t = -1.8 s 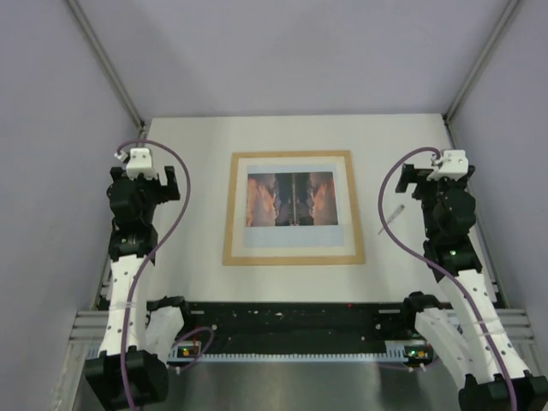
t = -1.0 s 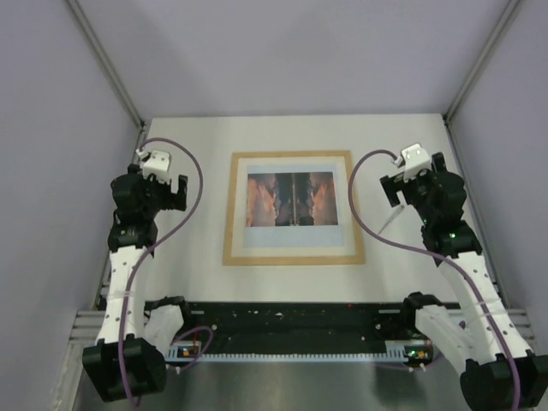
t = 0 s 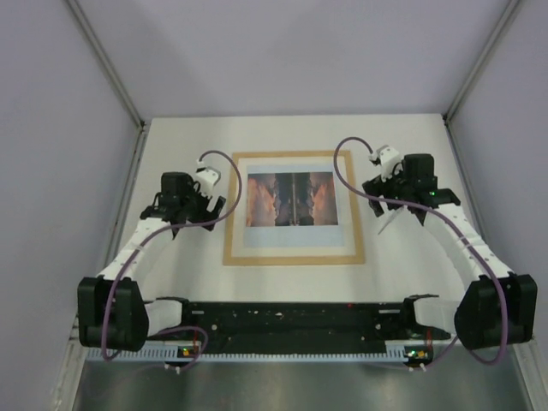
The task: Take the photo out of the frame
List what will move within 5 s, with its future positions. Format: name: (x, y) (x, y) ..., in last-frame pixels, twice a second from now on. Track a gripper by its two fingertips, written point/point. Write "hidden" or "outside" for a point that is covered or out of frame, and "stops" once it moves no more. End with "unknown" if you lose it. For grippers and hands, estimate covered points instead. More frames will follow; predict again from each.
robot's left gripper: (194, 204)/(217, 218) (218, 212)/(234, 237) (249, 236)/(251, 262) (257, 246)/(258, 267) (260, 253)/(260, 259) (261, 252)/(261, 255) (261, 251)/(261, 255) stops
robot's right gripper: (371, 204)/(394, 189) (361, 216)/(380, 200) (364, 218)/(382, 200) (366, 214)/(384, 196) (365, 212)/(385, 193) (376, 228)/(392, 202) (376, 252)/(383, 224) (373, 253)/(373, 226) (364, 255)/(359, 230) (363, 250)/(358, 227) (360, 243)/(356, 221)

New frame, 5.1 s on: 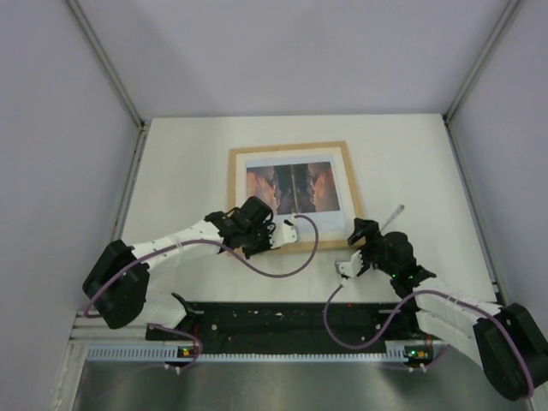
wooden picture frame with photo: (293, 197) (291, 196) (290, 196) (288, 192) (290, 193) (295, 171) (297, 154) (285, 132) (288, 141) (291, 151) (291, 167)
robot's left gripper: (262, 247)/(262, 251) (261, 247)/(262, 252) (262, 247)/(262, 252) (259, 240)/(261, 249) (242, 203)/(254, 232) (212, 171)/(236, 195) (186, 158)/(217, 174) (177, 155)/(210, 168) (170, 158)/(203, 171) (170, 163)/(203, 176) (173, 165)/(205, 178)
robot's right gripper: (358, 240)/(355, 220) (352, 242)/(350, 224) (348, 234)/(347, 219) (346, 218)/(346, 215) (349, 221)/(349, 218) (347, 198)/(347, 194) (352, 184)/(353, 179) (344, 163)/(347, 158) (346, 139)/(350, 135) (335, 139)/(339, 138) (340, 150)/(343, 150)

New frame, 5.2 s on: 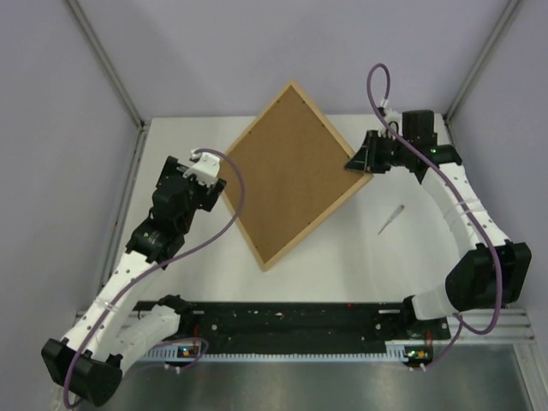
wooden picture frame with photo: (290, 176) (288, 192) (288, 198) (289, 203) (289, 208) (288, 209) (287, 208) (289, 205) stops
robot's left gripper: (176, 170)/(208, 184) (182, 190)/(209, 204) (183, 205)/(209, 217) (181, 208)/(206, 220) (182, 199)/(206, 211) (187, 186)/(211, 197) (195, 176)/(218, 187) (202, 167)/(225, 178) (203, 168)/(226, 179) (180, 171)/(209, 182) (172, 198)/(202, 210)
robot's right gripper: (347, 167)/(350, 167) (350, 193)/(353, 194) (351, 210)/(355, 212) (351, 209)/(364, 212) (354, 213)/(371, 212) (346, 229)/(361, 224) (345, 241)/(361, 233) (345, 244)/(360, 235) (352, 230)/(370, 212) (403, 210)/(413, 183) (406, 213)/(403, 188)

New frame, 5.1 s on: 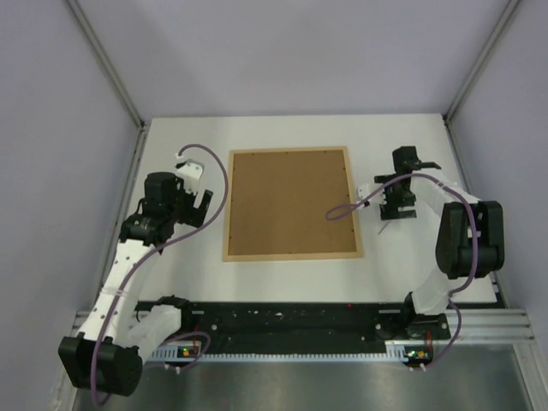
clear-handled screwdriver: (392, 219) (389, 217) (387, 215) (386, 213) (383, 209) hidden hidden (342, 214) (343, 217) (339, 215) (337, 208)
robot's left gripper: (172, 200)/(201, 211) (173, 202)/(202, 213) (174, 203)/(203, 213) (174, 203)/(203, 213) (177, 203)/(206, 213) (189, 195)/(216, 210) (231, 159)/(252, 183) (297, 168)/(312, 188) (318, 194)/(332, 213) (321, 193)/(335, 211) (328, 201)/(336, 213)
robot's right gripper: (404, 215)/(399, 191) (400, 215)/(395, 194) (398, 215)/(392, 197) (395, 215)/(390, 203) (393, 209)/(393, 208) (392, 210)/(393, 209) (360, 216)/(360, 215) (354, 215)/(354, 214) (359, 207)/(359, 207) (355, 216)/(355, 215) (352, 203)/(353, 202)

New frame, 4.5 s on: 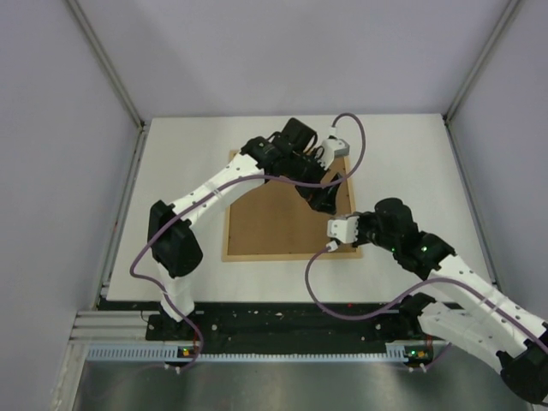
clear-handled screwdriver: (338, 215) (337, 207) (333, 197) (322, 186) (320, 187) (318, 182) stops
robot's left gripper: (321, 194)/(335, 212) (328, 202)/(335, 212) (331, 206)/(331, 206) (306, 186)/(306, 186) (306, 194)/(306, 194) (303, 186)/(303, 186) stops
robot's right gripper: (355, 215)/(355, 214) (352, 203)/(353, 202) (350, 211)/(356, 189) (337, 212)/(344, 181) (327, 204)/(328, 173) (322, 199)/(319, 176) (320, 197)/(320, 173) (318, 192)/(318, 168) (317, 190)/(317, 168) (314, 191)/(312, 172) (313, 189)/(311, 173)

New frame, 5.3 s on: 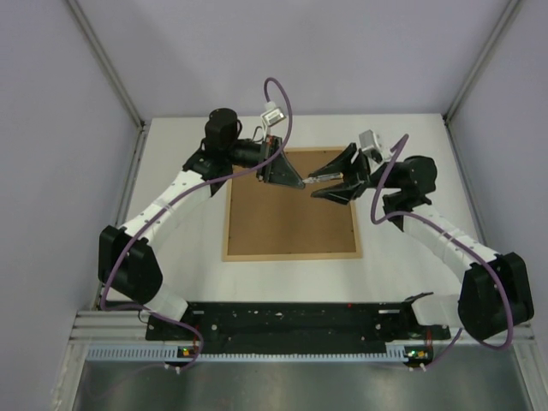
clear-handled screwdriver: (319, 179) (321, 181) (321, 182) (313, 175) (303, 166) (284, 182) (267, 199) (252, 214) (247, 220) (246, 224) (247, 225)
robot's left gripper: (304, 185)/(304, 185) (306, 187)/(306, 187) (306, 189)/(306, 189) (260, 152)/(263, 154) (192, 182)/(219, 189) (184, 199)/(211, 206) (191, 212)/(216, 219) (198, 216)/(219, 223) (198, 219)/(222, 226) (209, 225)/(230, 231) (217, 224)/(234, 225)
robot's right gripper: (311, 192)/(308, 176) (307, 193)/(305, 180) (305, 185)/(305, 181) (301, 184)/(301, 180) (290, 167)/(292, 166) (269, 186)/(271, 187) (253, 209)/(255, 210) (243, 220)/(245, 221) (242, 223)/(244, 223) (242, 225)/(244, 226) (243, 228)/(244, 228)

